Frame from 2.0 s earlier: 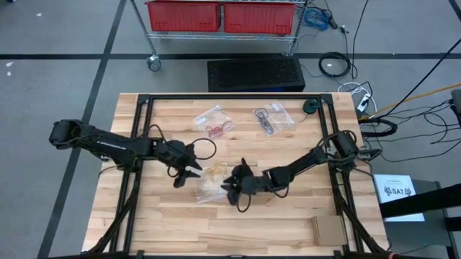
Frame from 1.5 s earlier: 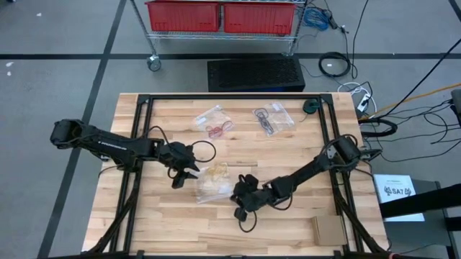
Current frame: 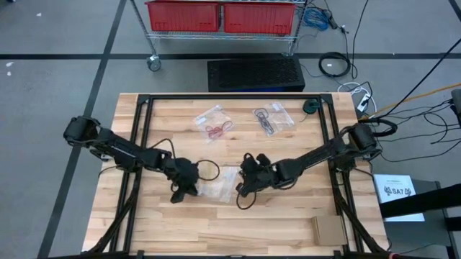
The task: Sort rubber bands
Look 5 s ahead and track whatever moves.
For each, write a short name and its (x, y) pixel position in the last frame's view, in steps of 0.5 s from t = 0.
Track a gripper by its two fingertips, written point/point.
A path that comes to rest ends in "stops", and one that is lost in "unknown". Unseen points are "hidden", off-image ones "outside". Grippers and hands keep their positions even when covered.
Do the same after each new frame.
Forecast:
robot's left gripper: (197, 194)/(196, 195) (208, 165)/(208, 165) (201, 180)/(201, 181) (204, 173)/(204, 174) (199, 168)/(199, 168) (203, 162)/(202, 167) (205, 158)/(204, 164) (207, 165)/(205, 171) (207, 170)/(205, 174) (207, 172)/(207, 172) (206, 175)/(206, 175)
robot's right gripper: (240, 173)/(240, 173) (220, 207)/(220, 207) (237, 193)/(237, 193) (236, 185)/(236, 185) (230, 171)/(232, 170) (229, 168)/(234, 165) (222, 169)/(222, 169) (217, 174)/(217, 174) (219, 175)/(219, 175) (218, 175)/(218, 174) (208, 173)/(211, 167)

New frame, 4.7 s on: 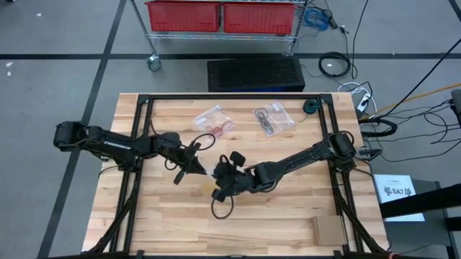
robot's right gripper: (213, 174)/(215, 170) (206, 174)/(209, 169) (208, 174)/(210, 170) (209, 173)/(209, 172) (214, 176)/(214, 176) (224, 181)/(224, 181) (218, 182)/(220, 178) (213, 175)/(217, 169) (215, 174)/(216, 172) (221, 177)/(221, 176) (233, 184)/(233, 184)

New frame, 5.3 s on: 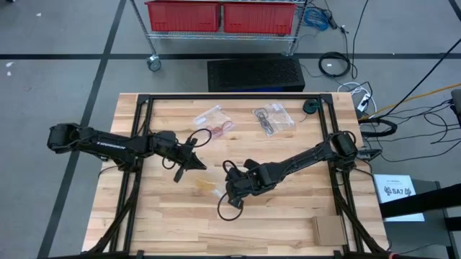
clear bag of yellow rubber bands: (212, 182) (212, 182) (216, 177) (219, 172) (220, 168) (220, 169) (223, 168) (231, 166) (238, 165) (243, 164) (243, 164)
clear bag of red rubber bands: (214, 123) (214, 123) (214, 123) (214, 123) (214, 123) (214, 123) (212, 126) (210, 131) (208, 137) (203, 140) (205, 140)
robot's left gripper: (206, 169)/(206, 169) (206, 168)/(206, 168) (206, 163)/(206, 163) (210, 159)/(210, 161) (210, 136)/(212, 142) (213, 134)/(213, 135) (209, 139)/(209, 139) (199, 154)/(199, 154) (209, 145)/(209, 145) (207, 165)/(207, 165) (210, 146)/(210, 146)
robot's right gripper: (236, 185)/(236, 185) (238, 185)/(238, 185) (240, 179)/(240, 179) (247, 161)/(249, 155) (244, 157)/(244, 155) (228, 168)/(228, 168) (241, 170)/(241, 170) (258, 160)/(258, 160) (243, 161)/(243, 161) (243, 167)/(243, 167) (241, 168)/(241, 168)

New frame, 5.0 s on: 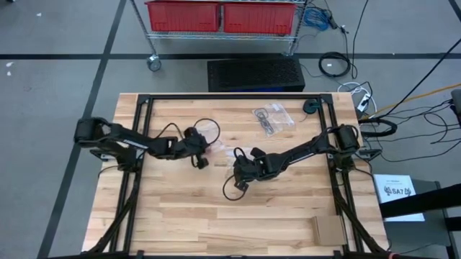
clear bag of red rubber bands: (205, 140) (204, 151) (202, 157) stops
clear bag of black rubber bands: (274, 119) (274, 119) (274, 119) (274, 119) (274, 119) (274, 119) (274, 119) (278, 147) (283, 164) (286, 168) (287, 168)
robot's left gripper: (210, 146)/(210, 146) (206, 164)/(206, 164) (203, 169)/(203, 169) (204, 169)/(204, 169) (205, 165)/(205, 165) (205, 162)/(205, 163) (207, 162)/(207, 162) stops
robot's right gripper: (241, 168)/(241, 168) (241, 167)/(241, 167) (241, 163)/(241, 163) (236, 161)/(236, 161) (234, 159)/(234, 159) (257, 132)/(257, 132) (263, 124)/(263, 124) (271, 153)/(271, 153) (273, 173)/(273, 173) (256, 166)/(256, 166) (247, 148)/(247, 148)

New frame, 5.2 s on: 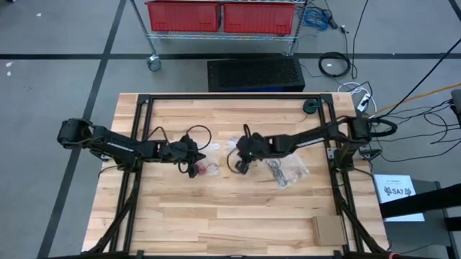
clear bag of black rubber bands: (287, 168) (287, 168) (287, 168) (287, 168) (287, 168) (287, 168) (287, 168) (286, 167) (285, 166) (283, 163) (279, 161)
robot's right gripper: (238, 154)/(238, 154) (243, 173)/(243, 173) (248, 172)/(248, 172) (248, 158)/(248, 158) (244, 154)/(244, 154) (244, 155)/(244, 155) (264, 155)/(264, 155) (290, 170)/(290, 170) (291, 165)/(291, 165) (287, 160)/(287, 160) (280, 160)/(280, 160)

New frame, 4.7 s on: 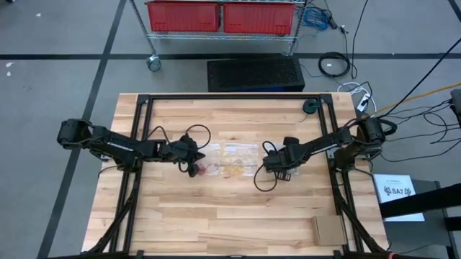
robot's left gripper: (205, 156)/(205, 156) (205, 156)/(205, 156) (205, 156)/(205, 156) (208, 153)/(208, 153) (190, 144)/(190, 144) (176, 134)/(176, 134) (176, 135)/(176, 135) (176, 135)/(176, 135) (178, 137)/(178, 137) (182, 142)/(182, 142) (179, 130)/(179, 130)
robot's right gripper: (285, 159)/(285, 159) (283, 159)/(283, 159) (286, 160)/(286, 160) (284, 158)/(284, 158) (291, 151)/(291, 151) (283, 145)/(283, 145) (290, 136)/(290, 136) stops

